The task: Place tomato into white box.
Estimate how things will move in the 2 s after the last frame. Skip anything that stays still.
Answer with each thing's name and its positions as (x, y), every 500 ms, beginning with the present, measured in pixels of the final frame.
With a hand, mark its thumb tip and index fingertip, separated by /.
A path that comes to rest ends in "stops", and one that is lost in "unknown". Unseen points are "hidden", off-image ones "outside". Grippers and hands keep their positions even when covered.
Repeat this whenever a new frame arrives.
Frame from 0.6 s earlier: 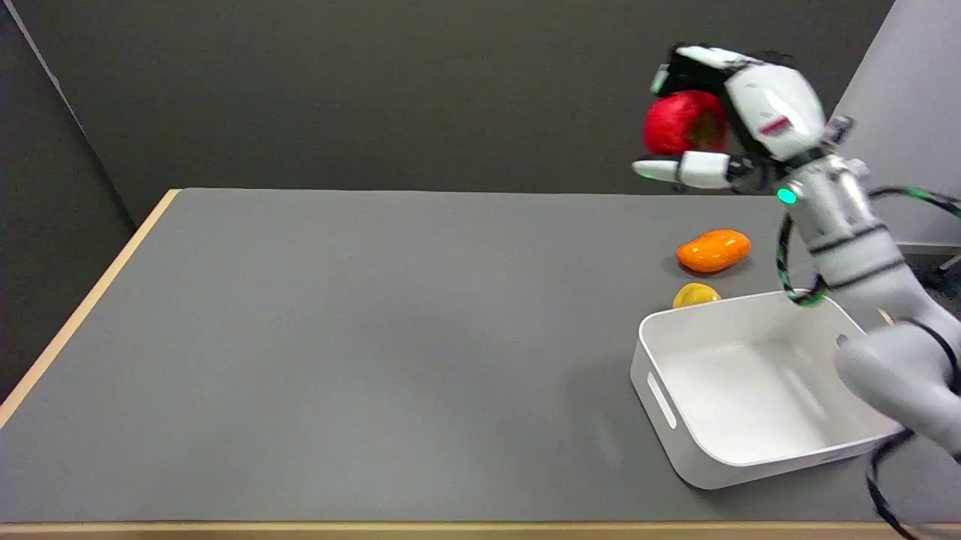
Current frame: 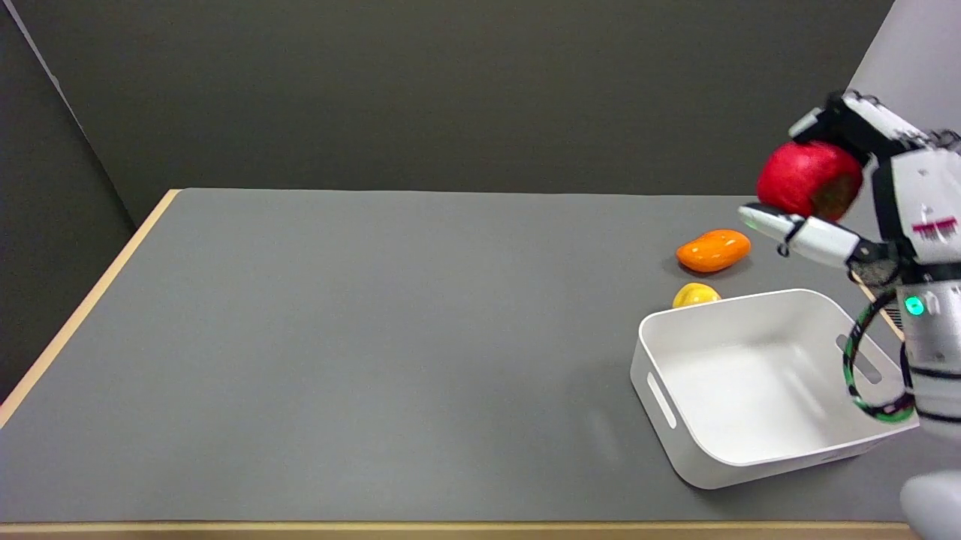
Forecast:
red tomato: (809, 181) (851, 245) (837, 336) (811, 399) (806, 409)
robot hand: (742, 212)/(793, 133) (778, 264)/(845, 196) (842, 276)/(877, 208) (850, 284)/(926, 193) (824, 256)/(893, 155)

